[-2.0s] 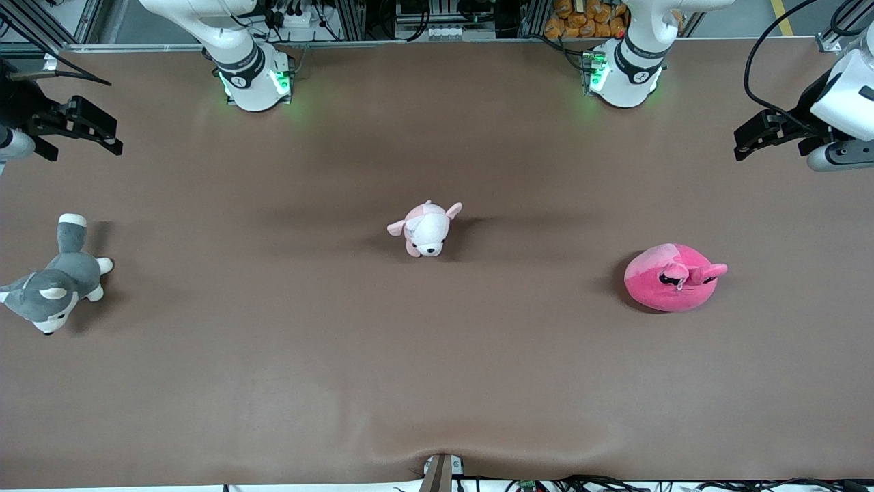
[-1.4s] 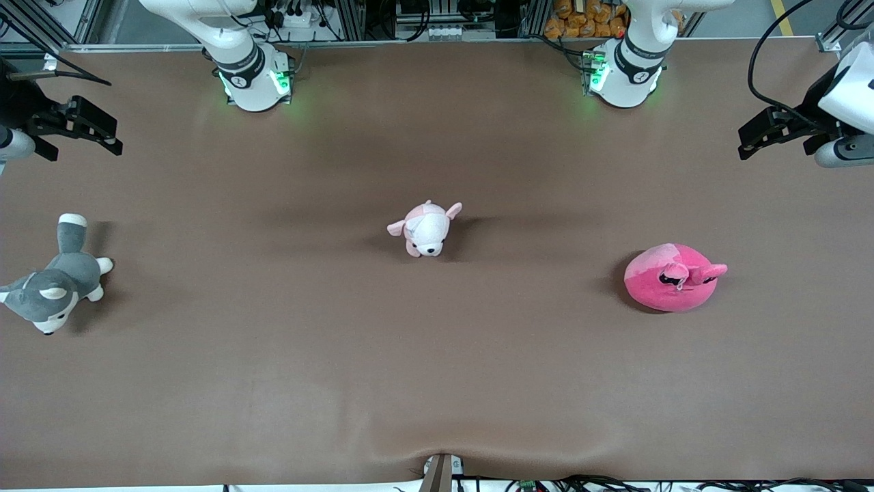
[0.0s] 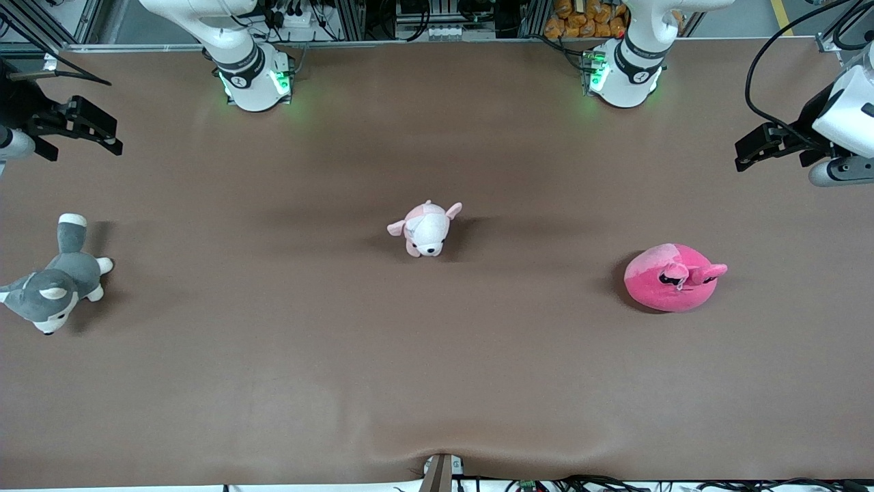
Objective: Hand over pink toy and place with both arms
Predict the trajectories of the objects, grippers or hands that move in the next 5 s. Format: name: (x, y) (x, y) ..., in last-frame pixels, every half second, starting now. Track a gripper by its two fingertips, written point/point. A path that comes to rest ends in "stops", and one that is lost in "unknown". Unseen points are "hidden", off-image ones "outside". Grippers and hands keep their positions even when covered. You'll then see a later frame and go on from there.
robot's left gripper: (742, 170)/(802, 164) (743, 170)/(803, 163) (754, 173)/(812, 163) (801, 207)/(845, 181) (790, 237)/(815, 197) (809, 239)/(835, 198) (809, 242)/(826, 199) (782, 256)/(776, 207) (744, 270)/(733, 225) (732, 286)/(720, 244) (712, 290)/(702, 251)

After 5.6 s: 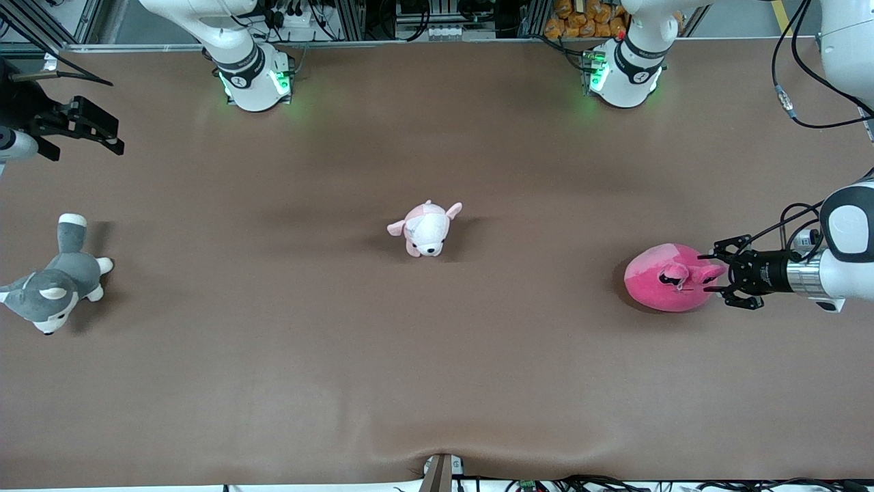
bright pink round plush toy: (673, 277) (671, 276) (664, 276) (632, 267) (585, 250) (508, 220) (446, 212) (424, 203) (410, 191) (416, 199) (408, 208)
robot's left gripper: (708, 285)/(702, 255) (701, 272)/(699, 262) (695, 267)/(695, 261) (676, 263)/(675, 257) (618, 246)/(617, 240) (526, 200)/(524, 194) (454, 185)/(452, 179) (428, 176)/(426, 170) (414, 166)/(412, 159) stops
robot's right gripper: (60, 155)/(120, 149) (61, 155)/(120, 149) (63, 152)/(121, 146) (62, 153)/(120, 148) (47, 185)/(101, 181) (125, 164)/(164, 180) (249, 131)/(270, 174) (331, 146)/(336, 195) (371, 156)/(361, 210) (375, 180)/(371, 202) (373, 193)/(372, 198)

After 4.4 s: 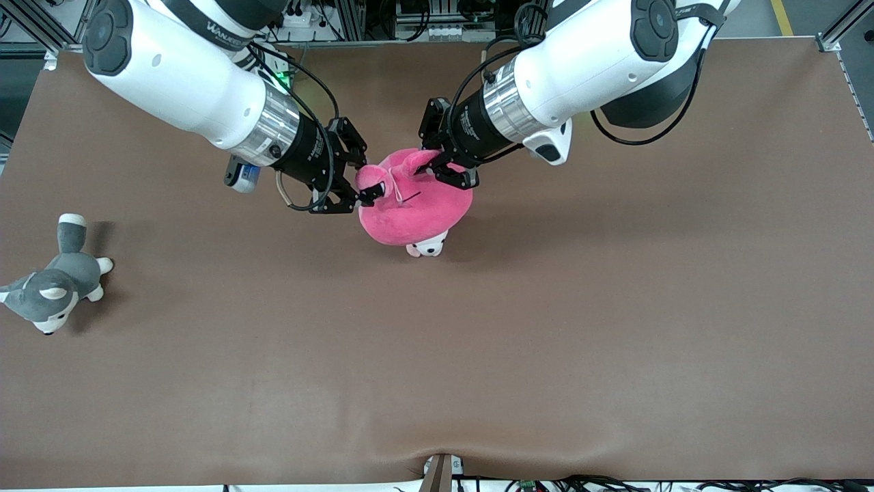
bright pink round plush toy: (415, 198) (418, 201) (355, 245) (289, 246) (254, 271) (248, 277) stops
robot's left gripper: (416, 167)/(413, 161) (417, 169)/(414, 163) (428, 188)/(414, 147) (451, 202)/(429, 145) (505, 235)/(484, 177) (579, 223)/(586, 173) (697, 203)/(734, 170) (737, 160)/(791, 146) (731, 127)/(789, 119) (736, 142)/(795, 135) (736, 142)/(796, 136)
robot's right gripper: (376, 175)/(370, 204) (374, 192)/(373, 197) (329, 219)/(327, 225) (250, 234)/(249, 240) (220, 266)/(220, 270) (195, 263)/(195, 267) (160, 249)/(167, 281) (145, 227)/(165, 266) (86, 167)/(144, 170) (70, 138)/(130, 135) (45, 144)/(107, 136)

